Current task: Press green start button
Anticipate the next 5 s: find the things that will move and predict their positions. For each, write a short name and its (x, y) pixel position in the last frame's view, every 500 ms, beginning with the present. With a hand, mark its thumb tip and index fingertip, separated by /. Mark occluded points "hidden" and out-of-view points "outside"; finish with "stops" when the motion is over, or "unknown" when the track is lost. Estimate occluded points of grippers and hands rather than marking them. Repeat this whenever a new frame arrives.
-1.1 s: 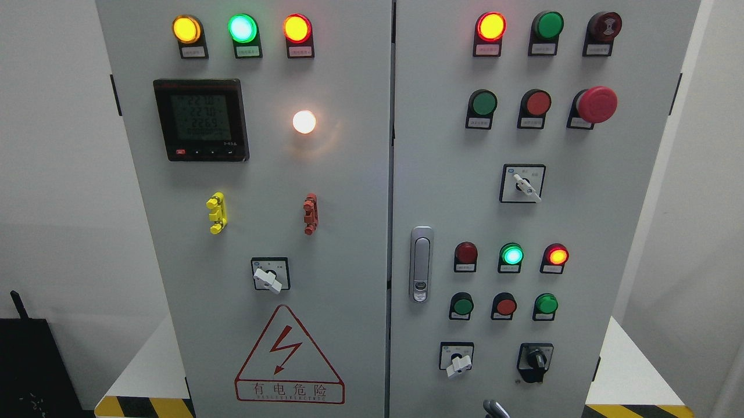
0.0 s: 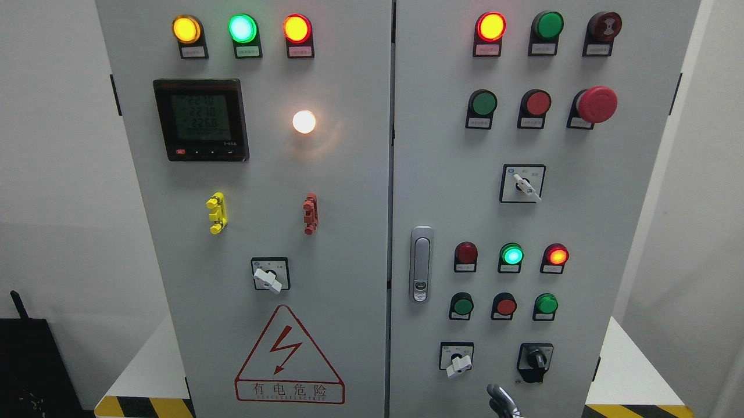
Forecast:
five-fingered robot hand: (479, 417)/(489, 388) (477, 417)/(488, 368) (470, 417)/(492, 355) (460, 409)/(488, 341) (460, 396)/(483, 332) (458, 383)/(478, 320) (456, 371)/(473, 313) (457, 362)/(468, 309) stops

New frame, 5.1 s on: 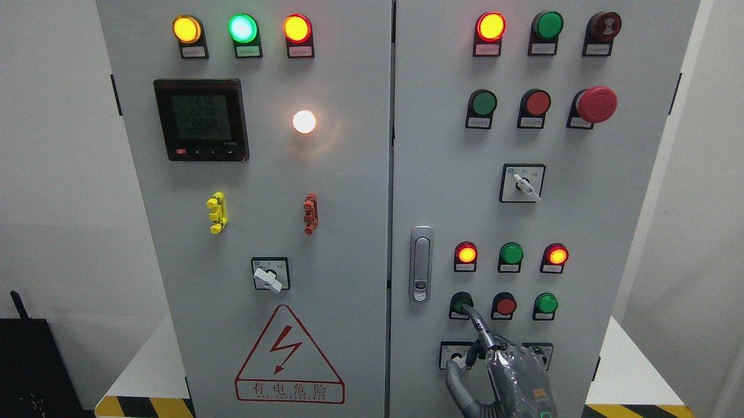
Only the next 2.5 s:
five-fingered robot hand: (457, 359)/(465, 305) (462, 363)/(471, 311) (467, 367)/(478, 316) (476, 375)/(490, 324) (487, 382)/(503, 331) (491, 394)/(499, 341)

